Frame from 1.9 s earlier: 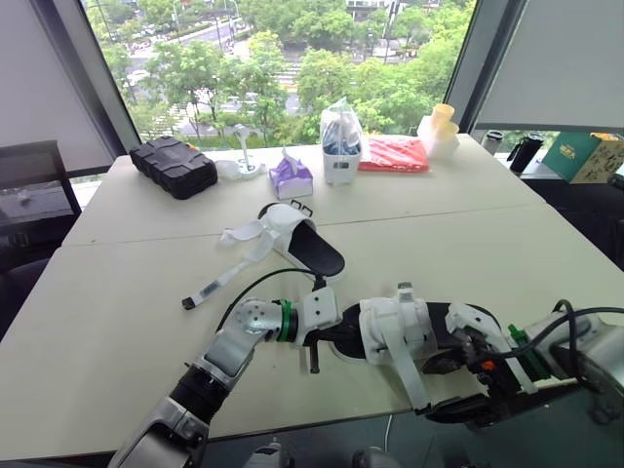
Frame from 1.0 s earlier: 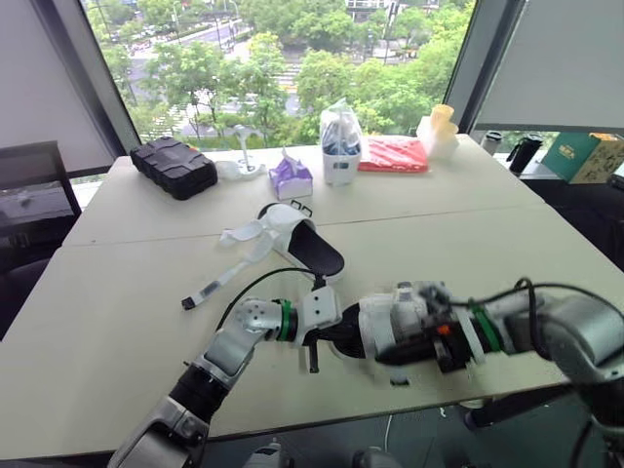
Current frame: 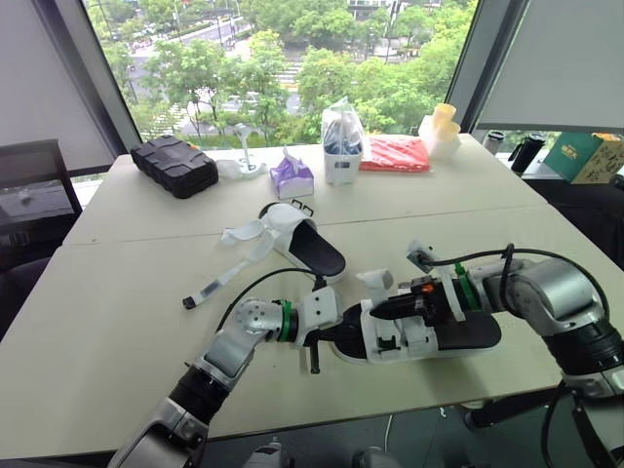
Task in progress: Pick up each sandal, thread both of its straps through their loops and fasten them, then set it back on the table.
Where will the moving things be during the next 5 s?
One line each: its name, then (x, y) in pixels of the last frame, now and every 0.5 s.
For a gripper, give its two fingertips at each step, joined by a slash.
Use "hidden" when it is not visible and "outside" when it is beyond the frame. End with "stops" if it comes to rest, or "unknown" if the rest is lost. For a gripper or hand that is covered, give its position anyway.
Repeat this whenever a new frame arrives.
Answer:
right gripper: (370, 312)/(373, 313) (369, 320)/(372, 320) (371, 324)/(375, 324) (371, 338)/(375, 335) (381, 369)/(391, 328) (415, 385)/(414, 333) (411, 404)/(414, 358) (390, 401)/(395, 354) (382, 410)/(390, 366) (389, 429)/(395, 405) (396, 448)/(400, 443)

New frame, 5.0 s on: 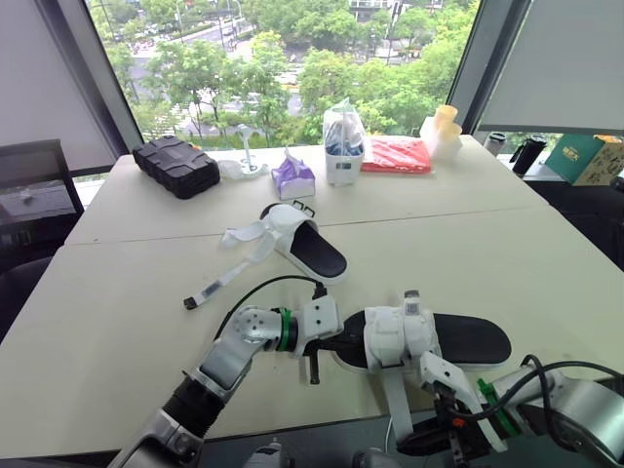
left gripper: (367, 340)/(367, 345) (366, 339)/(366, 344) (366, 338)/(366, 343) (367, 337)/(367, 342) (367, 336)/(367, 341) (367, 336)/(367, 341) (367, 336)/(367, 341) (367, 336)/(367, 341) (367, 337)/(367, 341) (367, 337)/(367, 342) (353, 316)/(353, 321)
right gripper: (396, 448)/(400, 443) (390, 383)/(394, 379) (374, 342)/(380, 331) (360, 324)/(372, 292) (353, 306)/(364, 285) (353, 297)/(358, 293) (357, 288)/(362, 288) (362, 284)/(366, 285) (369, 288)/(373, 284) (388, 263)/(392, 254) (416, 243)/(422, 254)

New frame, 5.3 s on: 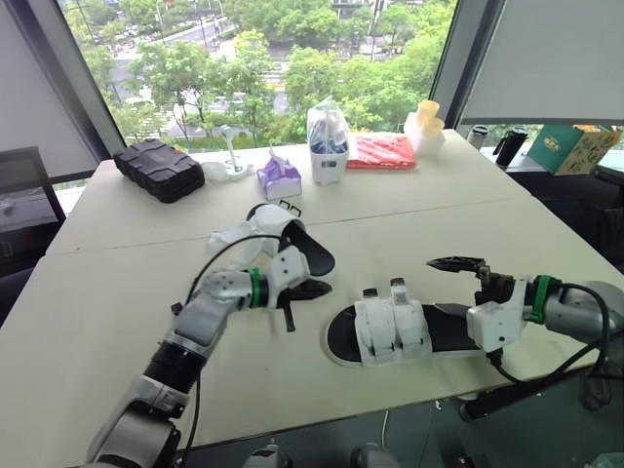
white and black sandal: (409, 331) (409, 331) (418, 303) (427, 276) (434, 255) (433, 256) (438, 258) (441, 258) stops
white and black sandal: (288, 242) (288, 242) (286, 242) (285, 242) (284, 242) (284, 242) (287, 242) (289, 242) (279, 241) (275, 240) (295, 265)
left gripper: (331, 286)/(331, 290) (306, 268)/(306, 272) (305, 262)/(304, 266) (303, 256)/(303, 260) (301, 252)/(300, 256) (295, 232)/(297, 241) (291, 207)/(299, 226) (281, 198)/(288, 216) (263, 201)/(268, 210) (265, 204)/(269, 210) (300, 231)/(301, 236)
right gripper: (426, 263)/(435, 305) (367, 297)/(378, 318) (383, 271)/(393, 285) (400, 244)/(407, 252) (413, 221)/(420, 225) (417, 228)/(437, 226) (426, 237)/(451, 229) stops

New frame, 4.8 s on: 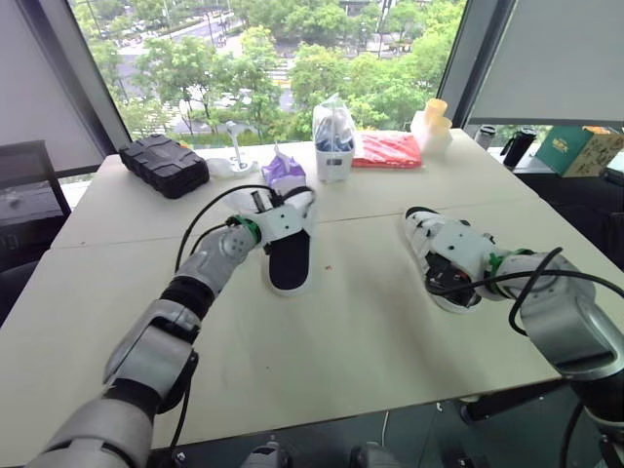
white and black sandal: (290, 239) (303, 303) (319, 298) (319, 297) (314, 298) (309, 299) stops
left gripper: (286, 202)/(289, 208) (323, 275)/(320, 279) (341, 277)/(338, 281) (332, 274)/(330, 278) (317, 269)/(315, 273) (301, 264)/(300, 268) (298, 241)/(298, 245) (293, 245)/(292, 249) (296, 254)/(292, 260) (298, 244)/(282, 262) (319, 245)/(303, 268)
right gripper: (429, 239)/(454, 230) (433, 238)/(458, 229) (434, 239)/(460, 230) (426, 246)/(448, 231) (416, 255)/(433, 232) (406, 264)/(417, 234) (377, 272)/(382, 257) (361, 282)/(363, 284) (347, 287)/(348, 293) stops

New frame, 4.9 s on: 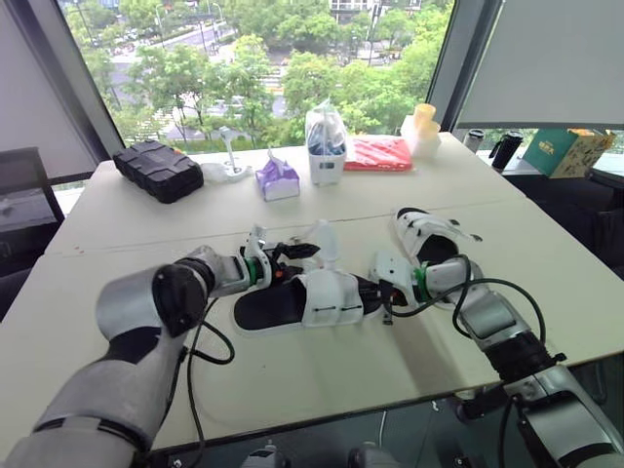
left gripper: (321, 249)/(303, 270) (314, 232)/(301, 261) (299, 205)/(292, 233) (291, 183)/(290, 212) (292, 182)/(293, 193) (337, 280)/(336, 285) (337, 319)/(313, 354) (297, 274)/(300, 311) (317, 378)/(300, 362) (346, 356)/(332, 353) (343, 336)/(340, 338)

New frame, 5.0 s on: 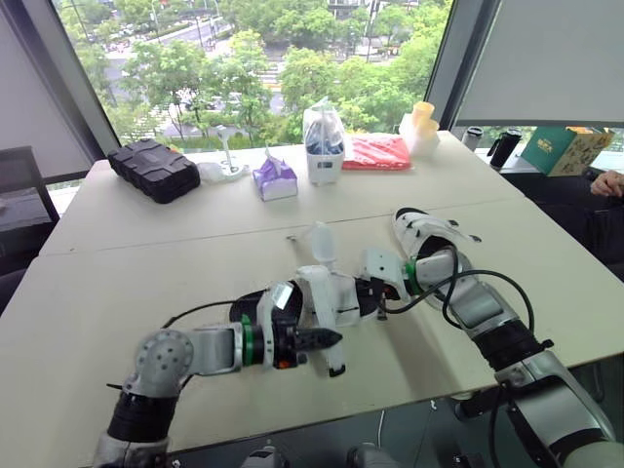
left gripper: (343, 336)/(340, 338) (328, 276)/(326, 279) (327, 269)/(325, 272) (329, 276)/(327, 279) (331, 286)/(329, 289) (331, 301)/(329, 304) (329, 327)/(320, 309) (313, 363)/(302, 328) (331, 361)/(316, 330) (341, 360)/(328, 346) (329, 392)/(321, 392)

